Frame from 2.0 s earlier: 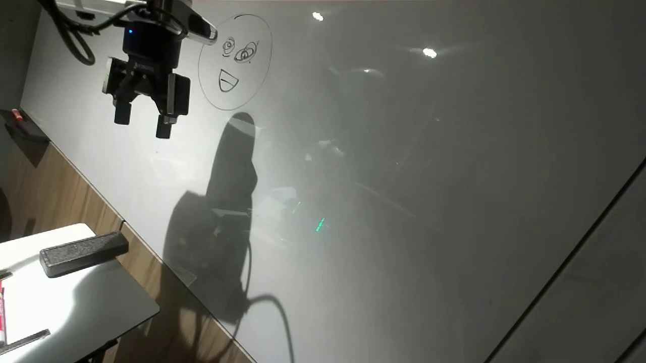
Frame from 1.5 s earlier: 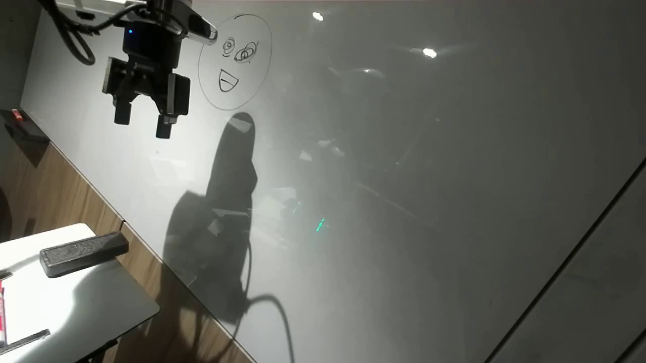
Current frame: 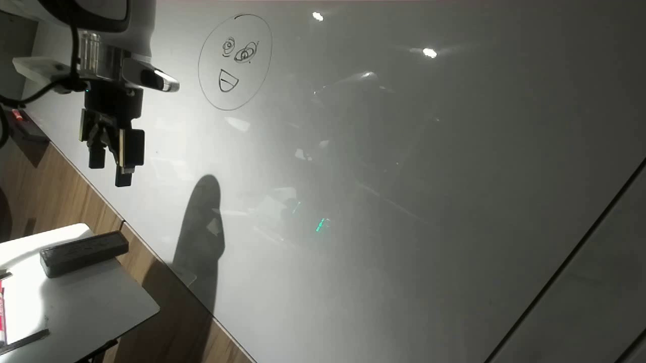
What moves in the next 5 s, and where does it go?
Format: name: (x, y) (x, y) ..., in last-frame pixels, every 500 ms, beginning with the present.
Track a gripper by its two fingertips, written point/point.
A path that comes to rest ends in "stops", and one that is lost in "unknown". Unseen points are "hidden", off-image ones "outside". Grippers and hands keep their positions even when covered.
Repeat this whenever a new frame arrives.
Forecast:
black whiteboard eraser: (84, 254) (84, 254) (84, 254) (84, 254) (84, 254) (85, 248) (113, 211) (164, 142) (189, 96) (214, 51) (218, 37)
gripper: (123, 185)/(98, 169) (107, 217)/(84, 197) (95, 239)/(72, 218) (98, 253)/(76, 230) (102, 261)/(80, 238) (93, 256)/(80, 244) (115, 219)/(100, 209) (186, 135)/(172, 128) (199, 109)/(185, 103) (219, 57)/(204, 53) (252, 9)/(236, 6)

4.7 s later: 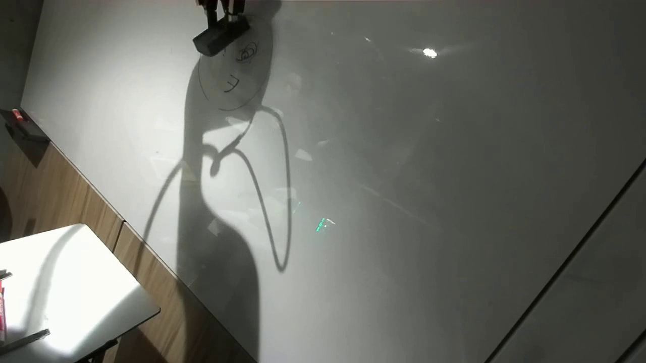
black whiteboard eraser: (222, 35) (217, 39) (211, 42) (204, 47) (189, 61) (194, 58) (209, 47) (212, 44) (199, 75) (200, 89) (215, 94)
gripper: (231, 35)/(216, 31) (252, 10)/(237, 6) (238, 28)/(224, 24) (208, 58)/(195, 54) (194, 72)/(180, 69) (199, 69)/(185, 67) (215, 56)/(201, 55) (217, 56)/(204, 55) (203, 85)/(189, 83) (205, 99)/(191, 98) (221, 104)/(206, 103)

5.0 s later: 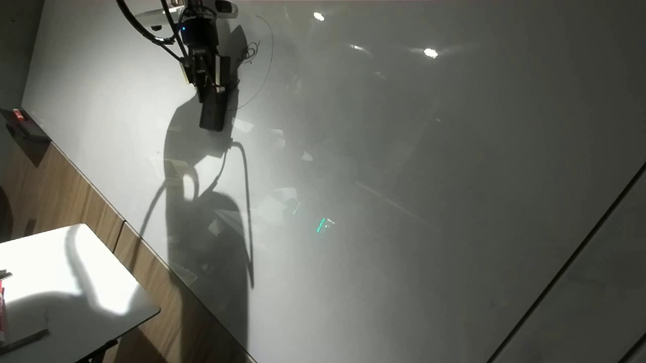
black whiteboard eraser: (215, 94) (238, 89) (249, 74) (257, 56) (240, 41) (219, 41) (211, 48) (212, 78) (217, 93) (223, 91) (227, 90)
gripper: (221, 104)/(206, 103) (244, 100)/(229, 101) (259, 89)/(244, 91) (265, 69)/(249, 72) (246, 52)/(231, 55) (224, 53)/(210, 55) (216, 58)/(202, 59) (213, 88)/(199, 88) (222, 109)/(208, 110) (226, 107)/(212, 107) (236, 96)/(222, 97)

